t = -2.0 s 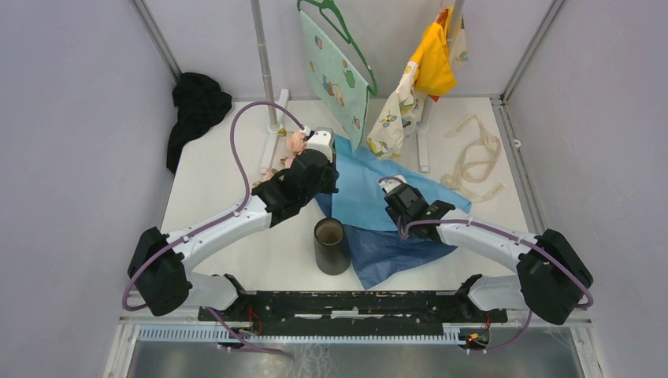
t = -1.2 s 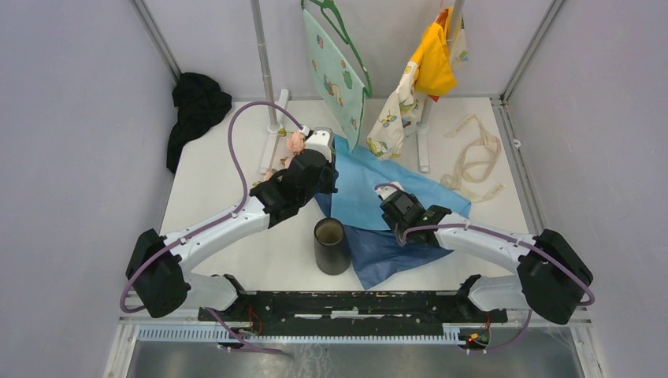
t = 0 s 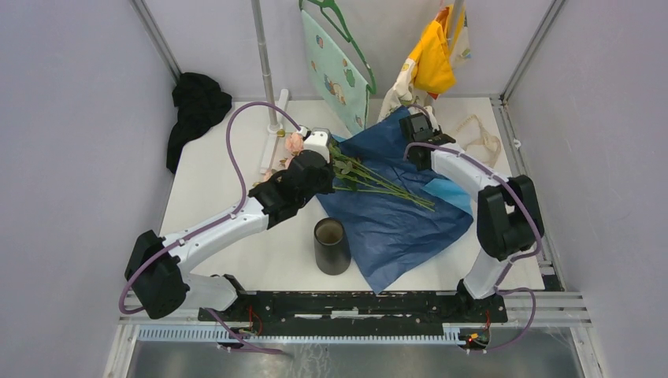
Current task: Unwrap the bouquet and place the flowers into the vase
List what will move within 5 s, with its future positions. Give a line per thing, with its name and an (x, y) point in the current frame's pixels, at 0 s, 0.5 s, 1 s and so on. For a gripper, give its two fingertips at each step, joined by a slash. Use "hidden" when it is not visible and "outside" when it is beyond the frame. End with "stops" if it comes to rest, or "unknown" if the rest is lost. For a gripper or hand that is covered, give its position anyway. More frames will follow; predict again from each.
blue wrapping paper: (397, 200) (399, 202) (397, 209) (397, 214) (397, 214) (397, 214) (397, 212) (399, 208) stops
yellow and cream patterned garment: (426, 69) (423, 71) (421, 75) (420, 81) (420, 81) (420, 81) (423, 73) (427, 62) (424, 64) (421, 70) (422, 72)
robot's left gripper: (333, 173)/(333, 173) (332, 174)/(332, 174) (322, 170)/(323, 170) (307, 166)/(322, 167) (307, 166)/(322, 167) (309, 167)/(324, 168) stops
robot's right gripper: (447, 155)/(447, 155) (451, 155)/(461, 153) (443, 137)/(466, 136) (392, 169)/(408, 161) (370, 209)/(386, 193) (385, 226)/(400, 210) (400, 177)/(400, 177) (428, 142)/(428, 142) (444, 140)/(445, 140) (452, 138)/(472, 135) (417, 122)/(450, 117)

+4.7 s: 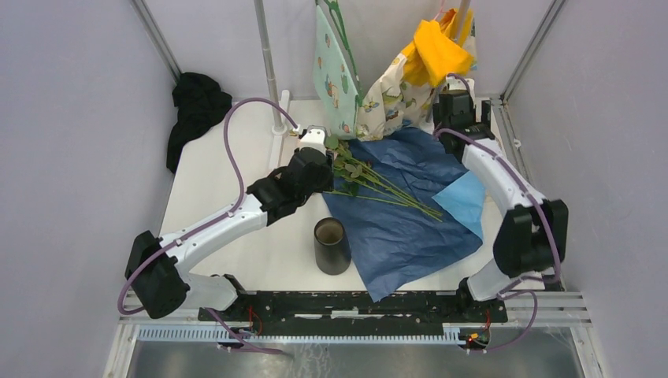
peach rose stem: (355, 168) (355, 168) (355, 168) (354, 165) (351, 160) (343, 146) (336, 128) (331, 100) (312, 128) (296, 154) (279, 173)
small pink flower stem: (364, 182) (364, 182) (364, 182) (364, 182) (363, 182) (359, 185) (354, 187) stops
robot's left gripper: (316, 171)/(332, 173) (308, 166)/(338, 169) (289, 159)/(321, 158) (287, 161)/(319, 160) (286, 163)/(317, 162) (285, 164)/(317, 163) (270, 164)/(302, 157) (256, 168)/(287, 157) (253, 171)/(284, 159) stops
robot's right gripper: (451, 130)/(483, 129) (386, 145)/(412, 134) (365, 169)/(377, 161) (362, 159)/(366, 156) (365, 163)/(365, 163) (367, 144)/(367, 144) (359, 151)/(359, 151) (357, 140)/(357, 140) (334, 170)/(334, 170) (321, 187)/(321, 187) (311, 199)/(311, 199)

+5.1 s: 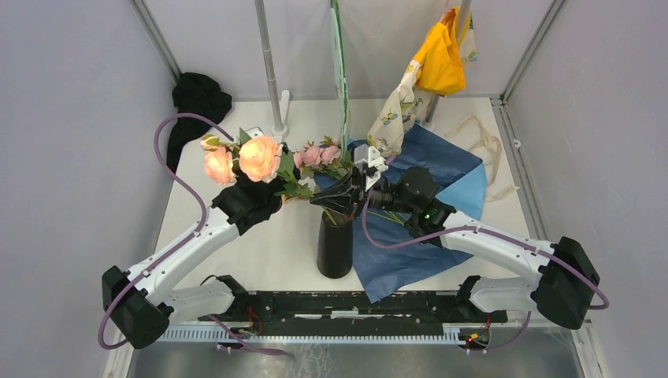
peach rose stem: (273, 179) (282, 185) (291, 189) (296, 191) (300, 192) (303, 189) (304, 192) (300, 196) stops
robot's left gripper: (255, 174)/(285, 162) (252, 175)/(282, 163) (244, 178)/(272, 163) (219, 183)/(244, 161) (231, 174)/(255, 154) (254, 147)/(268, 129) (267, 154)/(277, 138) (274, 184)/(288, 167) (296, 204)/(314, 190) (309, 195)/(322, 185) (316, 190)/(316, 190)
robot's right gripper: (311, 197)/(311, 197) (315, 209)/(315, 209) (324, 216)/(324, 216) (328, 218)/(328, 218) (332, 219)/(332, 219) (334, 221)/(334, 220) (334, 232)/(339, 212) (344, 226)/(353, 196) (374, 203)/(393, 175) (379, 202)/(399, 177) (381, 203)/(402, 179)

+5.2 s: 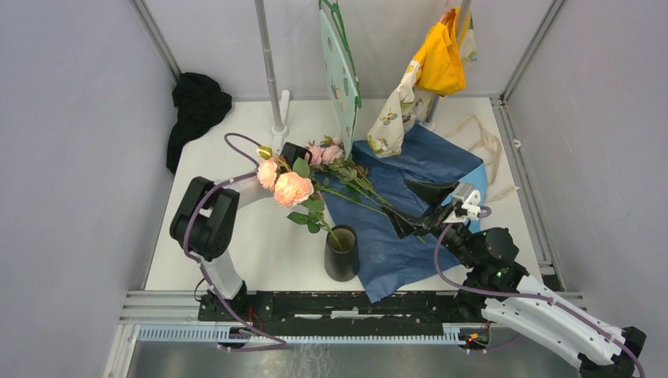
peach rose stem: (317, 187) (292, 180) (287, 180) (287, 183) (288, 185) (286, 184) (259, 156) (225, 121) (178, 78) (194, 42) (245, 51)
robot's left gripper: (313, 190)/(313, 190) (277, 157)/(277, 157) (280, 170)/(280, 170) (284, 179)/(293, 172) (276, 186)/(283, 178) (281, 186)/(283, 184) (279, 183)/(279, 183) (240, 130)/(240, 130) (207, 90)/(207, 90) (211, 38)/(211, 38) (258, 46)/(258, 46)
robot's right gripper: (380, 203)/(401, 180) (376, 203)/(397, 181) (373, 205)/(394, 183) (372, 206)/(392, 185) (372, 206)/(393, 185) (382, 203)/(406, 182) (385, 202)/(411, 183) (384, 204)/(409, 186) (385, 206)/(410, 188) (388, 206)/(414, 190) (395, 202)/(422, 189)

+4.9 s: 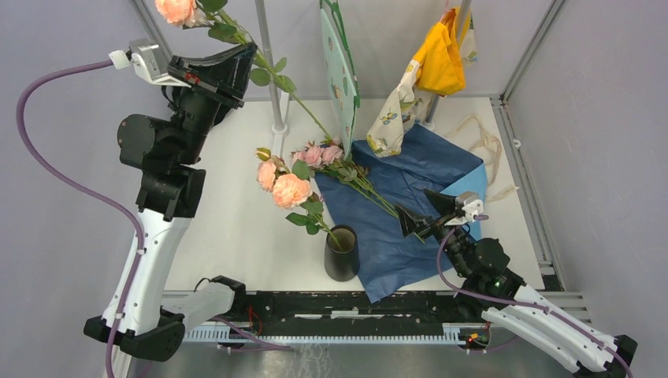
peach rose stem: (299, 198) (299, 198) (299, 198) (296, 205) (294, 211) (294, 214) (295, 210) (298, 200) stops
peach rose stem: (238, 48) (295, 75) (308, 97) (318, 126) (332, 147) (343, 157) (340, 166) (342, 173) (344, 182) stops
robot's left gripper: (253, 42)/(253, 42) (310, 80)/(310, 80) (321, 119)/(321, 119) (324, 156)/(324, 156) (339, 168)/(339, 168) (330, 164)/(346, 177) (303, 143)/(324, 154) (252, 115)/(277, 110) (219, 134)/(244, 122) (213, 144)/(237, 131) (207, 146)/(232, 133)
robot's right gripper: (394, 203)/(421, 189) (397, 202)/(424, 191) (397, 203)/(424, 192) (396, 204)/(423, 193) (396, 204)/(423, 194) (395, 204)/(423, 194) (387, 207)/(415, 196) (375, 202)/(394, 194) (353, 187)/(363, 182) (351, 188)/(361, 183) (355, 181)/(365, 175)

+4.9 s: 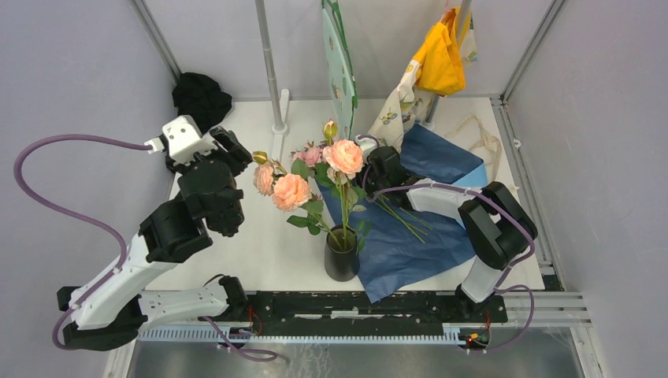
pink rose stem: (357, 185) (357, 185) (357, 186) (388, 168) (420, 150) (432, 123) (371, 128) (338, 156) (333, 185) (328, 208) (326, 209)
robot's right gripper: (354, 181)/(364, 176) (354, 181)/(362, 176) (361, 178)/(362, 178) (392, 200)/(393, 199) (413, 173)/(414, 172) (404, 149)/(404, 148) (356, 153)/(356, 151) (336, 181)/(336, 180) (333, 206)/(336, 194) (353, 208)/(369, 178) (384, 196)/(401, 190)

